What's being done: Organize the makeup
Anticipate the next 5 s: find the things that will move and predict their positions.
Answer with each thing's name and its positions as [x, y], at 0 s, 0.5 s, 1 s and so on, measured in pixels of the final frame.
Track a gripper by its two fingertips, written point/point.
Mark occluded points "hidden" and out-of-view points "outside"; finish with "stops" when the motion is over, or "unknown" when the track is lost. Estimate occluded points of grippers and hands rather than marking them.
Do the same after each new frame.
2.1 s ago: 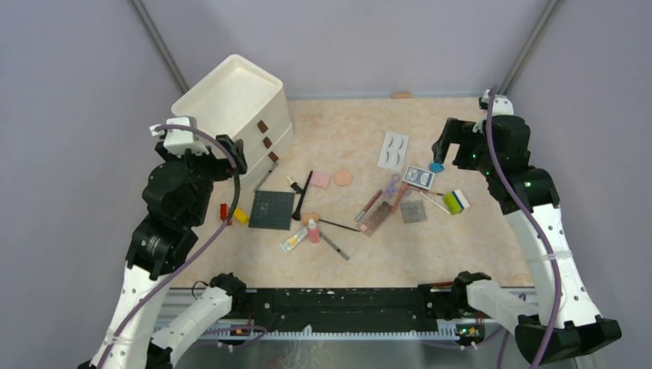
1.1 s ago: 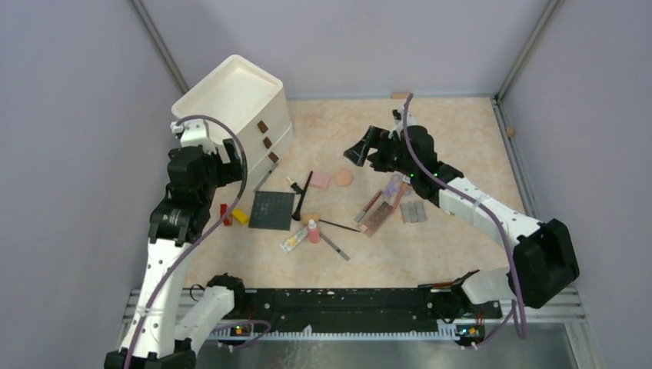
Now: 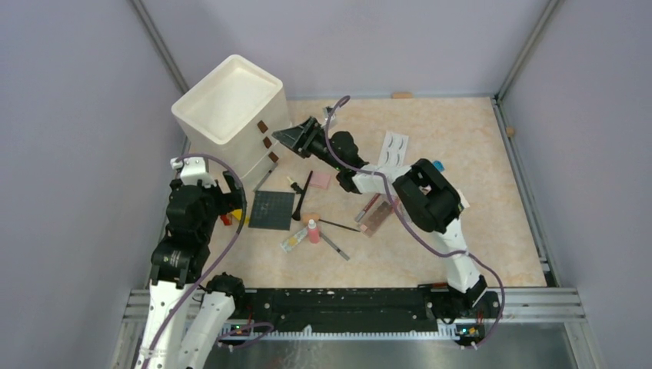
white top drawer with brown handle: [240, 115] [240, 115] [240, 115] [240, 115] [241, 116] [251, 123] [260, 129] [265, 134] [269, 136] stops
robot's left gripper: [207, 189]/[240, 183] [208, 189]/[241, 183] [208, 189]/[241, 183] [207, 189]/[240, 183] [207, 189]/[240, 183] [207, 189]/[240, 183] [207, 189]/[240, 184] [207, 189]/[240, 183] [207, 189]/[240, 183] [207, 189]/[240, 183] [221, 185]/[253, 182]
robot's right gripper: [273, 134]/[280, 140] [265, 123]/[269, 130] [263, 127]/[267, 133] [260, 125]/[262, 129] [261, 128]/[261, 129] [271, 134]/[271, 134] [285, 142]/[285, 142] [293, 146]/[293, 147] [297, 149]/[298, 150] [303, 148]/[310, 151] [328, 167]/[343, 164]

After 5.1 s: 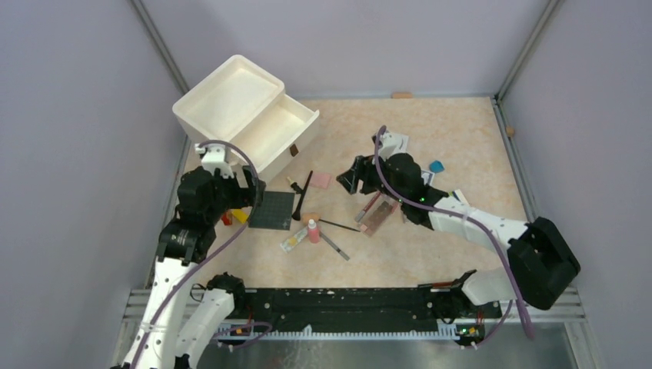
pink bottle with white cap: [313, 231] [313, 231] hidden hidden hidden hidden hidden [332, 188] [337, 193] [343, 198] [335, 179]
robot's left gripper: [234, 183]/[264, 183] [292, 206]/[321, 215] [302, 221]/[326, 227] [303, 229]/[322, 234] [306, 230]/[319, 233] [304, 227]/[320, 231] [307, 227]/[318, 230] [316, 204]/[327, 207] [329, 184]/[340, 188] [336, 192]/[346, 197] [320, 183]/[348, 195]
robot's right gripper: [339, 176]/[354, 172] [358, 181]/[376, 178] [366, 182]/[385, 179] [367, 183]/[385, 180] [368, 183]/[387, 181] [369, 184]/[388, 182] [370, 183]/[389, 181] [372, 192]/[390, 185] [353, 213]/[362, 192] [340, 212]/[348, 192] [343, 203]/[348, 193]

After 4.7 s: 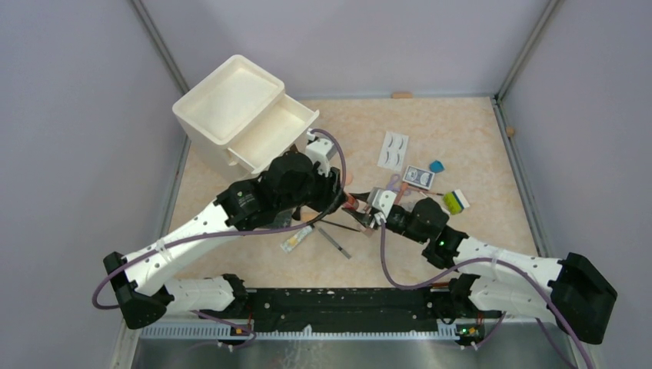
pink bottle with white cap: [344, 199] [327, 161] [298, 112] [286, 110] hidden [272, 119] [266, 121] [264, 127] [282, 128] [294, 128] [294, 128]
robot's left gripper: [335, 192]/[348, 198] [270, 159]/[304, 165] [217, 180]/[254, 176] [199, 194]/[235, 185] [198, 194]/[233, 184] [197, 194]/[233, 183] [197, 193]/[232, 183] [197, 193]/[233, 183] [206, 192]/[241, 183] [210, 191]/[246, 184] [215, 188]/[251, 183]
robot's right gripper: [343, 205]/[348, 194] [330, 177]/[337, 169] [299, 128]/[308, 125] [297, 130]/[304, 122] [295, 119]/[294, 108] [291, 115]/[287, 105] [284, 116]/[279, 104] [282, 118]/[277, 100] [286, 85]/[298, 62] [351, 124]/[372, 118] [399, 173]/[423, 177]

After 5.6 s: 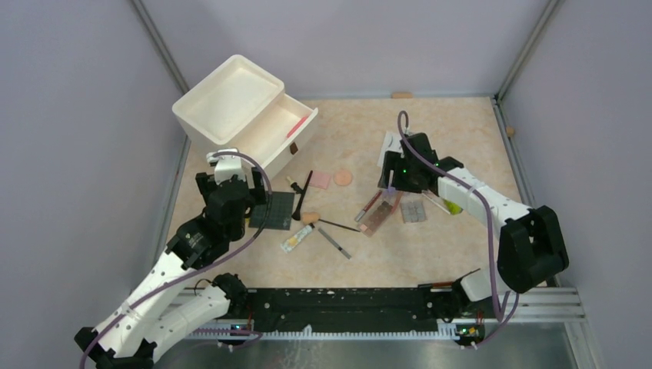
white and yellow cream tube: [296, 239] [296, 239] [296, 239] [296, 239] [296, 239] [298, 240] [303, 241] [304, 191] hidden hidden hidden
robot's left gripper: [220, 183]/[255, 179] [221, 183]/[256, 179] [263, 193]/[291, 198] [291, 223]/[317, 230] [293, 232]/[315, 239] [298, 232]/[313, 237] [305, 232]/[311, 234] [304, 157]/[310, 159] [287, 112]/[292, 115] [274, 102]/[289, 115] [268, 100]/[292, 115]
robot's right gripper: [380, 185]/[400, 188] [350, 201]/[368, 198] [359, 190]/[378, 188] [379, 175]/[398, 176] [379, 178]/[399, 178] [378, 179]/[398, 178] [380, 179]/[400, 179] [390, 179]/[410, 179] [393, 184]/[413, 183] [396, 187]/[417, 184] [405, 187]/[426, 186]

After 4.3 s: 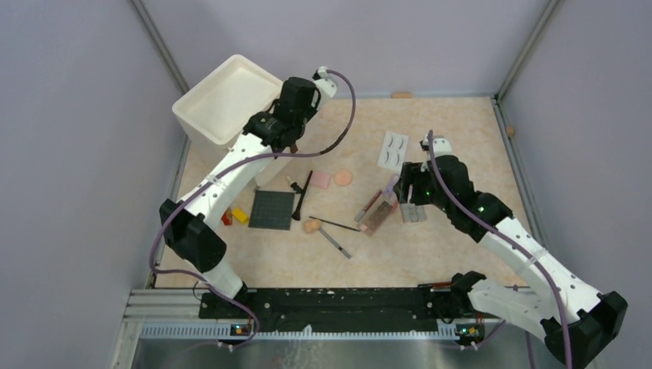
robot's left gripper: [286, 109]/[290, 112] [269, 98]/[289, 114] [259, 122]/[289, 133] [251, 156]/[281, 163] [239, 155]/[271, 159] [222, 157]/[256, 157] [214, 161]/[249, 158] stops
robot's right gripper: [395, 187]/[416, 185] [397, 187]/[417, 185] [419, 180]/[442, 182] [430, 171]/[453, 177] [436, 168]/[459, 173] [365, 175]/[383, 176] [323, 173]/[338, 175] [311, 161]/[325, 164] [300, 153]/[314, 156] [304, 156]/[317, 160] [296, 157]/[307, 163]

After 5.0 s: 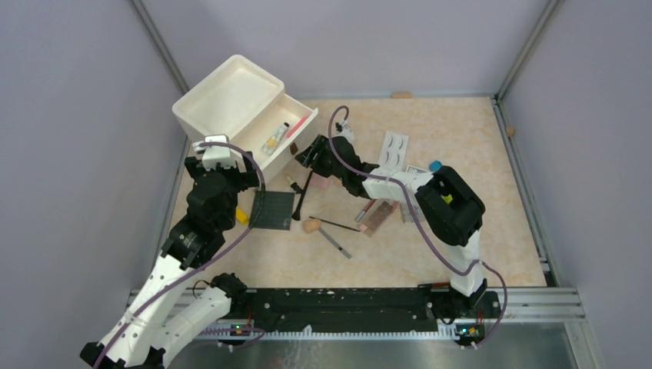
white top drawer with brown handle: [270, 138] [264, 134] [250, 121] [240, 115] stops
white middle drawer with brown handle: hidden hidden [246, 132] [246, 132] [246, 132] [246, 132] [246, 132] [246, 132] [246, 132] [250, 135] [260, 141]
pink bottle with white cap: [294, 128] [287, 125] [273, 111] hidden hidden hidden hidden hidden hidden hidden hidden
white and yellow cream tube: [275, 138] [270, 135] [256, 124] hidden hidden hidden hidden hidden hidden hidden hidden
robot's right gripper: [296, 157]/[307, 163] [289, 154]/[299, 159] [275, 134]/[286, 139] [264, 127]/[275, 132] [265, 138]/[277, 142] [266, 137]/[276, 142] [268, 142]/[277, 148] [265, 142]/[272, 146] [267, 143]/[270, 145] [276, 147]/[277, 148] [288, 152]/[289, 152]

